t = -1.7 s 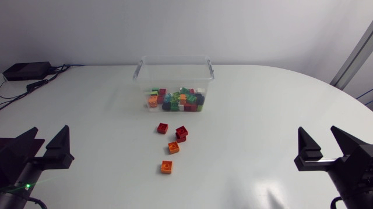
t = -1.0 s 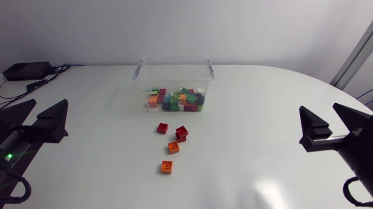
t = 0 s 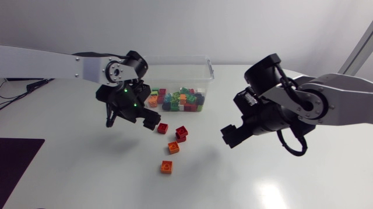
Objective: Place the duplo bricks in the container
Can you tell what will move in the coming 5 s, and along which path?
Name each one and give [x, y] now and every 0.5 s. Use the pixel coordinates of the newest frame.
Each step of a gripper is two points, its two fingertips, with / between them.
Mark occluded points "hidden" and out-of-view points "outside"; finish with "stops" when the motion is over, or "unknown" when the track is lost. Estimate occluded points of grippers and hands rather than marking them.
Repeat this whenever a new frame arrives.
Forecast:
red duplo brick: [163, 128] [162, 128] [158, 127] [138, 118] [115, 88] [109, 71] [115, 66] [138, 66] [157, 87] [159, 105] [159, 105]
stacked red duplo bricks: [181, 134] [181, 134] [181, 134] [181, 134] [181, 134] [181, 134] [184, 127] [194, 97] [197, 74] hidden [195, 91]
robot's left gripper: [134, 124]/[153, 132] [149, 126]/[167, 132] [159, 125]/[167, 128] [136, 117]/[144, 118] [112, 85]/[121, 85] [107, 69]/[116, 69] [109, 63]/[118, 63] [141, 61]/[149, 61] [143, 60]/[162, 61] [134, 81]/[153, 93] [152, 128]/[156, 155]
robot's right gripper: [225, 140]/[247, 127] [213, 138]/[234, 125] [205, 139]/[226, 124] [185, 137]/[205, 126] [171, 137]/[190, 129] [175, 142]/[191, 136] [179, 139]/[187, 136] [191, 103]/[199, 101] [192, 79]/[200, 78] [184, 60]/[192, 59] [178, 68]/[196, 64]

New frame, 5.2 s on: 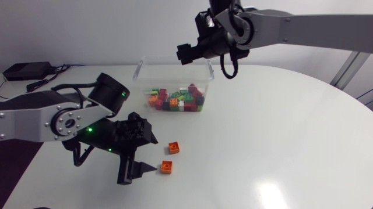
orange duplo brick: [167, 167] [167, 167] [167, 169] [152, 152] [138, 106] [130, 66] [134, 58] [148, 55] [159, 58] [167, 92] [170, 91]
orange duplo brick: [174, 147] [174, 147] hidden [174, 147] [174, 147] [174, 147] [173, 149] [185, 123] [194, 86] [190, 48] [184, 70]
robot's left gripper: [157, 145]/[155, 173] [166, 163]/[161, 186] [167, 169]/[165, 179] [152, 153]/[151, 162] [136, 115]/[138, 123] [130, 69]/[135, 75] [134, 61]/[140, 65] [147, 58]/[153, 60] [151, 51]/[161, 53] [119, 26]/[143, 31] [89, 36]/[117, 41]
robot's right gripper: [180, 60]/[202, 55] [190, 102]/[208, 84] [196, 115]/[211, 96] [185, 150]/[193, 127] [175, 162]/[177, 138] [176, 163]/[174, 141] [176, 156]/[175, 148] [186, 133]/[186, 125] [193, 98]/[196, 91] [184, 51]/[190, 47] [178, 50]/[184, 46]

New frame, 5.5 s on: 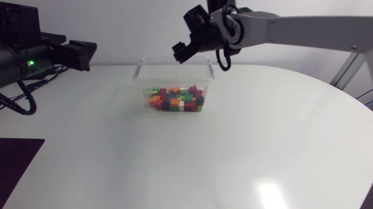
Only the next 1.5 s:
robot's left gripper: [68, 41]/[100, 50] [25, 37]/[65, 47] [13, 53]/[55, 66] [5, 73]/[50, 84]
robot's right gripper: [174, 53]/[192, 42] [238, 24]/[271, 9] [297, 38]/[342, 25] [326, 75]/outside

